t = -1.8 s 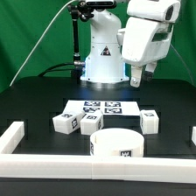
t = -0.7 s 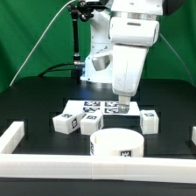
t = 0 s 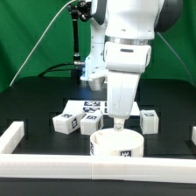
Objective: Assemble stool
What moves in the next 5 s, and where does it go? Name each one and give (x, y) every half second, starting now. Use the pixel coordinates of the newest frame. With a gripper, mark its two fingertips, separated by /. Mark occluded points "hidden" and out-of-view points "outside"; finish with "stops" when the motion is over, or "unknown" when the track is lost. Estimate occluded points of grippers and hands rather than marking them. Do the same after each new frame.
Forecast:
round white stool seat: (117, 145) (117, 145) (117, 145) (117, 144) (118, 144) (123, 145) (158, 148) (175, 150) (178, 151) stops
gripper: (118, 129)/(120, 116) (118, 138)/(120, 124) (117, 143)/(119, 128) (118, 140)/(119, 131) (118, 136)/(118, 135) (120, 136)/(120, 135) (153, 138)/(152, 138) (173, 144)/(173, 143) (175, 143)/(175, 143) (178, 146)/(175, 133) (172, 118)/(172, 108)

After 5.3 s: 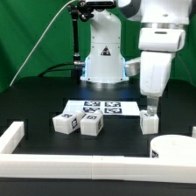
gripper: (153, 113)/(157, 105) (151, 114)/(157, 106) (141, 112)/(162, 108) (141, 112)/(170, 111) (138, 117)/(169, 118) (129, 119)/(160, 120) (128, 117)/(159, 119) (137, 113)/(167, 114) (136, 119)/(165, 120) (135, 124)/(164, 125) (142, 124)/(157, 125)

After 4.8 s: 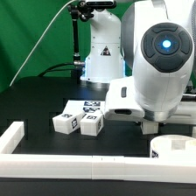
white stool leg: (149, 122) (149, 118) (153, 102) (158, 95) (164, 92) (172, 93) (178, 102) (181, 106) (190, 110) (190, 121) (191, 125)
gripper: (141, 124)/(159, 125) (142, 121)/(156, 122) (144, 104)/(160, 105) (146, 107)/(163, 107) (155, 96)/(173, 95) (164, 92)/(183, 91) (168, 98)/(188, 97) (171, 103)/(191, 101) (182, 105)/outside (184, 111)/outside (183, 119)/outside

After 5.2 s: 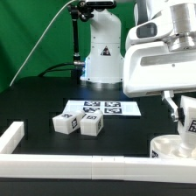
round white stool seat: (178, 151) (177, 150) (176, 150) (175, 150) (175, 149) (176, 149) (173, 149) stops
white stool leg: (191, 125) (189, 127) (188, 129) (187, 130) (188, 130) (189, 130) (183, 129) (181, 129) (176, 130) stops
gripper: (183, 120)/outside (181, 121)/outside (178, 125)/outside (178, 127)/outside (179, 126)/outside (180, 126)/outside (173, 126)/(194, 124) (171, 127)/(194, 125) (162, 128)/outside (163, 110)/outside (164, 111)/outside

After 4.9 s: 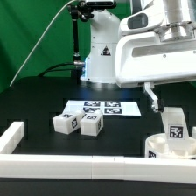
round white stool seat: (173, 150) (173, 150) (173, 150) (173, 150) (173, 150) (173, 150) (173, 150) (173, 150) (174, 150) (178, 151) (178, 150)
white stool leg: (175, 130) (175, 130) (175, 130) (175, 130) (175, 130) (175, 130) (175, 130) (175, 130) (175, 130) (181, 131) (187, 131)
gripper: (164, 111)/outside (156, 115)/outside (154, 104)/(194, 98) (154, 113)/(187, 105) (160, 114)/(180, 105) (178, 114)/(182, 105) (176, 123)/(179, 113) (175, 123)/(177, 115) (175, 121)/(177, 116) (173, 121)/(187, 117) (176, 119)/outside

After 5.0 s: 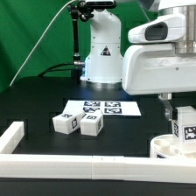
white stool leg: (187, 131) (189, 131) (193, 131) (194, 131) stops
gripper: (176, 119)/outside (176, 119)/outside (186, 117)/outside (192, 117)/outside outside outside outside (191, 112)/outside (191, 115)/outside outside outside

